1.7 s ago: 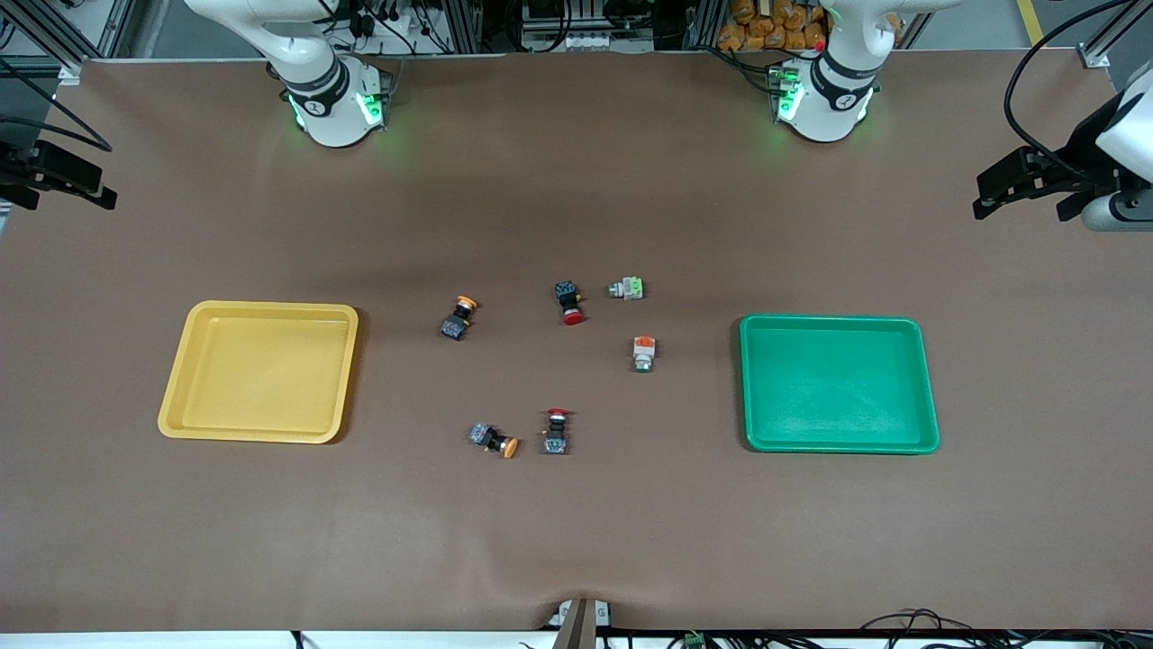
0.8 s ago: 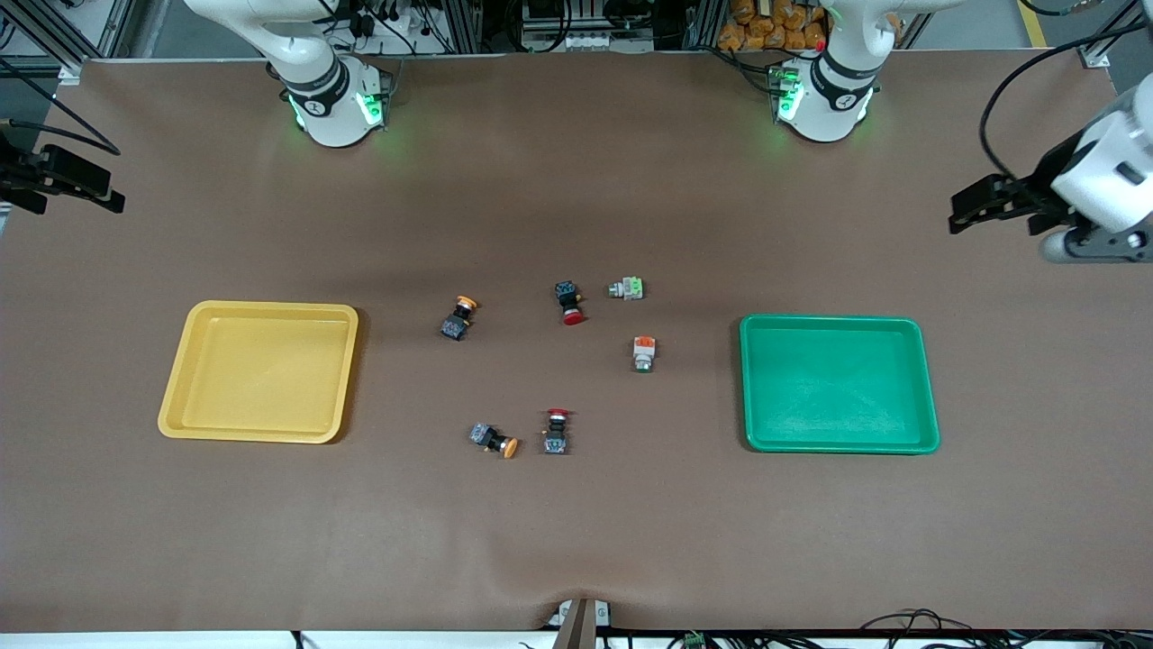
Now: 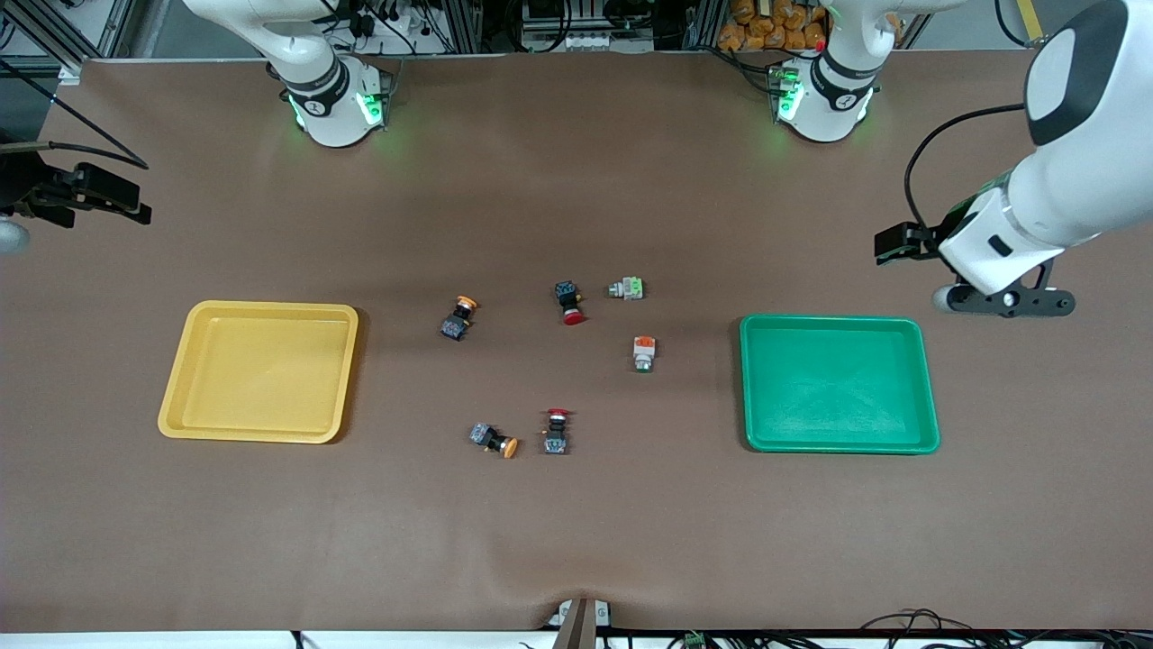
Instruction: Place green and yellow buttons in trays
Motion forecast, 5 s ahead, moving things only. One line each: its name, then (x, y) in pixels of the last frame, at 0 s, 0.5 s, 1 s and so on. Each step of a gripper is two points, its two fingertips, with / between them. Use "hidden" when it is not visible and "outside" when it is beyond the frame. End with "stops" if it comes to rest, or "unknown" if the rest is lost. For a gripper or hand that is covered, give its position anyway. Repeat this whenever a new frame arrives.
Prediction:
robot's left gripper: (881, 261)/(948, 264) (858, 290)/(921, 292) (793, 311)/(855, 311) (755, 329)/(814, 328) (692, 345)/(747, 341) (645, 368)/(696, 365) (623, 366)/(672, 365) (617, 354)/(662, 355) (634, 359)/(654, 359) (669, 374)/(690, 372) (725, 387)/(747, 385)
robot's right gripper: (77, 221)/(147, 217) (95, 247)/(162, 246) (89, 269)/(154, 270) (93, 266)/(157, 267) (124, 294)/(184, 294) (145, 297)/(203, 298) (207, 306)/(263, 317) (352, 320)/(405, 336) (408, 330)/(454, 345) (433, 321)/(475, 336) (457, 318)/(478, 326)

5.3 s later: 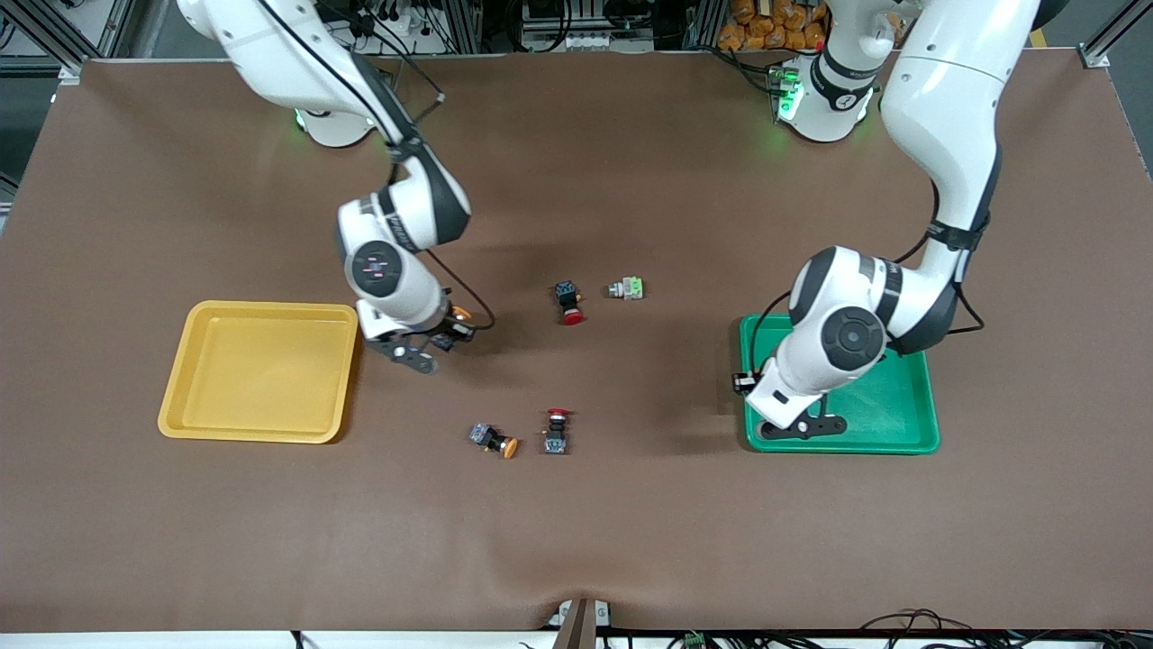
black button with yellow cap: (449, 326) (323, 340) (256, 365) hidden hidden hidden (220, 371) stops
black button with yellow cap: (494, 440) (494, 440) (494, 440) (494, 440) (494, 440) (494, 440) (494, 440) (493, 438) (489, 433) (485, 428) (442, 420)
robot's left gripper: (750, 392)/(771, 390) (756, 396)/(776, 395) (762, 395)/(783, 394) (757, 399)/(799, 396) (724, 388)/(774, 386) (703, 373)/(753, 369) (659, 342)/(707, 335) (628, 312)/(675, 304) (605, 297)/(650, 291) stops
robot's right gripper: (442, 326)/(460, 335) (318, 334)/(339, 342) (207, 361)/(232, 361) (208, 359)/(254, 366) (274, 349)/(316, 380) (352, 356)/(376, 403) (436, 389)/(444, 440) (486, 410)/(489, 458) (493, 411)/(496, 458) (494, 424)/(498, 447) (443, 408)/(450, 432)

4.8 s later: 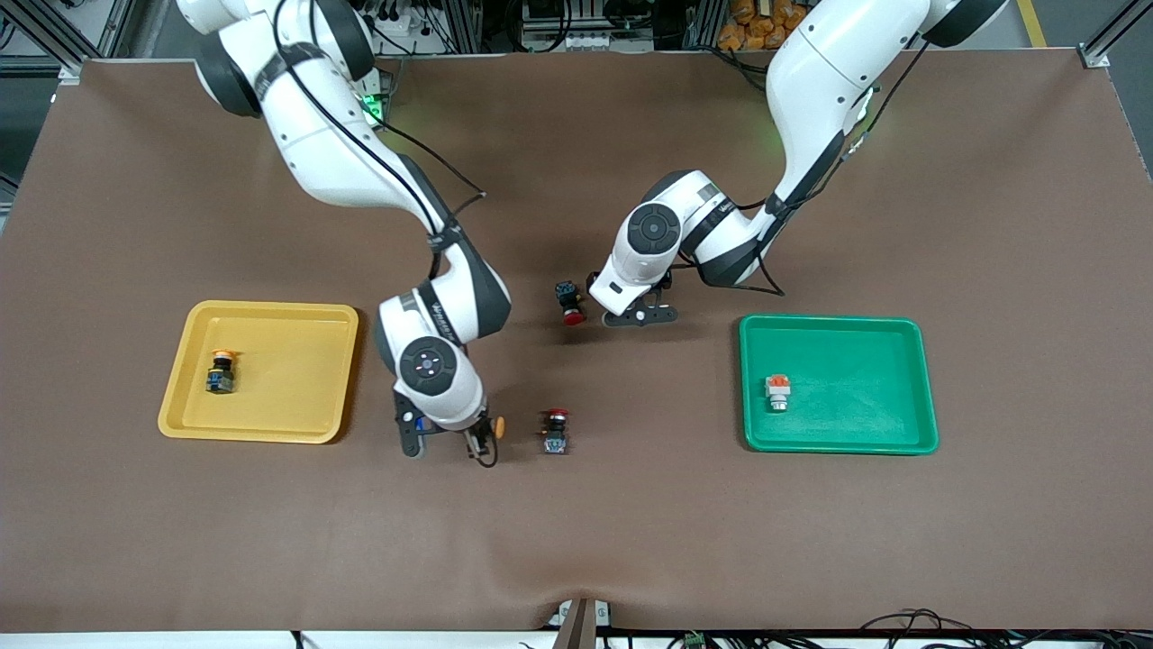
black button with yellow cap: (483, 425) (392, 413) (302, 401) (228, 392) (205, 382) (192, 386) (245, 393) (308, 398) stops
robot's left gripper: (602, 293)/(647, 289) (602, 292)/(646, 289) (613, 300)/(643, 297) (629, 319)/(661, 314) (707, 355)/(740, 349) (797, 377)/(832, 372) (819, 391)/(852, 387) (827, 395)/(870, 391) (827, 406)/(876, 402) (847, 427)/(900, 426) (860, 419)/(919, 419)
robot's right gripper: (474, 415)/(480, 438) (393, 402)/(404, 425) (275, 391)/(294, 411) (226, 384)/(247, 398) (205, 381)/(226, 391) (184, 387)/(206, 392) (216, 390)/(251, 393) (199, 379)/(246, 382) (138, 344)/(193, 344) (87, 270)/(151, 267) (85, 242)/(150, 244)

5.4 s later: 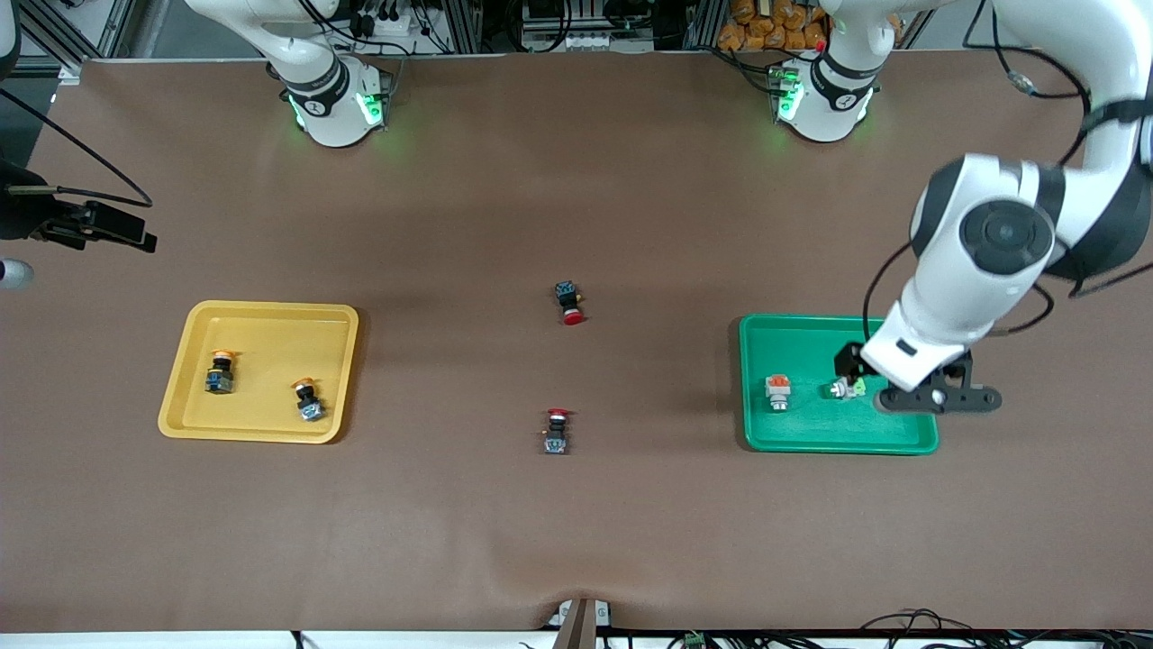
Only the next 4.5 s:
robot's left gripper: (853, 382)/(919, 382) (869, 304)/(942, 299) (922, 246)/(997, 241) (960, 236)/(1038, 231) (1028, 227)/(1111, 224) (1015, 213)/(1096, 213) (1005, 213)/(1087, 214) stops

